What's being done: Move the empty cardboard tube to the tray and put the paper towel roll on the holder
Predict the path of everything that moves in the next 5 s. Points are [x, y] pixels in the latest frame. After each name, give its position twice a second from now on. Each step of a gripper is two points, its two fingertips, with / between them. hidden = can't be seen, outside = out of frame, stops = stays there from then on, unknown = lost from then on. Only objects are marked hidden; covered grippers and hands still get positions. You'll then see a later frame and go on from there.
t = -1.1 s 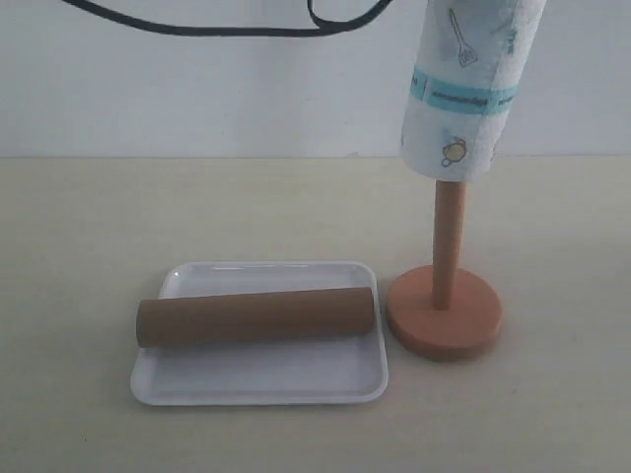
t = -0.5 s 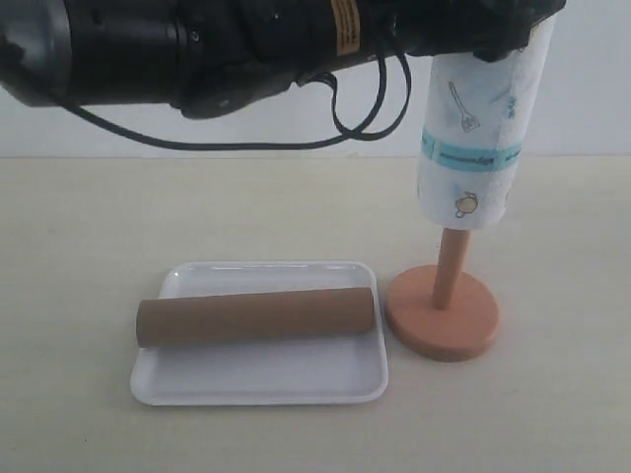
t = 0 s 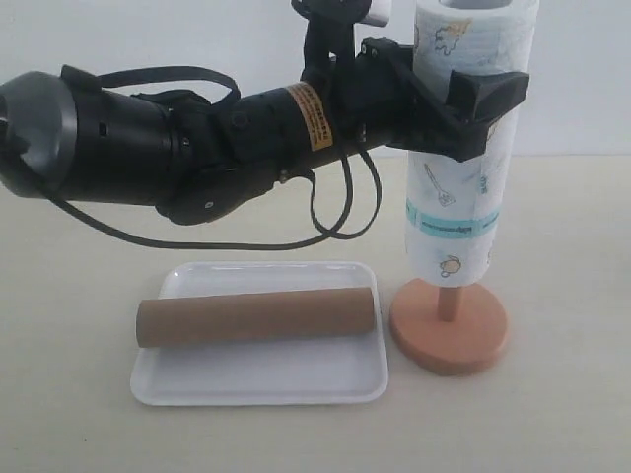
printed paper towel roll: [463, 136] [461, 158] [466, 190] [471, 222] stops
robot's left gripper: [454, 56]/[526, 83] [452, 84]/[520, 115] [451, 131]/[518, 159] [458, 88]/[547, 120] outside outside outside outside outside outside outside

